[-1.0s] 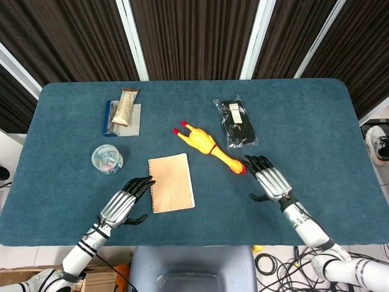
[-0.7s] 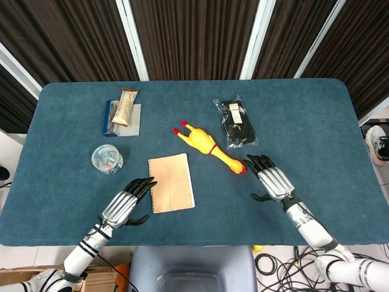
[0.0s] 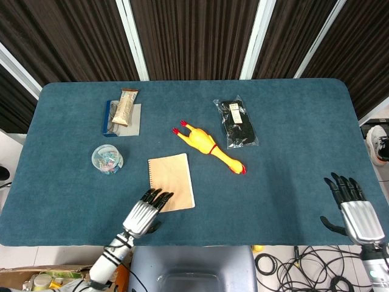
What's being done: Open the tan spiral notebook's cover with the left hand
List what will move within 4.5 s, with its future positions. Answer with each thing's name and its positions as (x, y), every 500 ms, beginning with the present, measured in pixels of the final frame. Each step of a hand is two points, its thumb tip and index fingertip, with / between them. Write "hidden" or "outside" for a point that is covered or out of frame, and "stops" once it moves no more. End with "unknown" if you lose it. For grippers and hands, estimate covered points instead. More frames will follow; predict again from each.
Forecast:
tan spiral notebook: (171, 183) (171, 183) (173, 181) (170, 175) (169, 168) (167, 160) (153, 150) (141, 146) stops
clear round tub of clips: (107, 159) (107, 159) (107, 159) (107, 159) (107, 159) (106, 159) (95, 158) (77, 157) (71, 157) (71, 157)
left robot hand: (160, 223)/(173, 193) (168, 215)/(181, 186) (173, 209)/(182, 187) (164, 200)/(170, 183) (157, 190)/(160, 176) (149, 175)/(149, 160) (126, 154)/(119, 144) (107, 152)/(97, 135) (109, 162)/(99, 133) (120, 172)/(114, 141)
right robot hand: (321, 217)/(324, 178) (329, 217)/(336, 178) (334, 215)/(342, 176) (333, 215)/(341, 176) (332, 216)/(340, 176) (333, 216)/(340, 177) (332, 217)/(339, 178) (329, 219)/(334, 179) (327, 221)/(331, 182) (326, 223)/(330, 184)

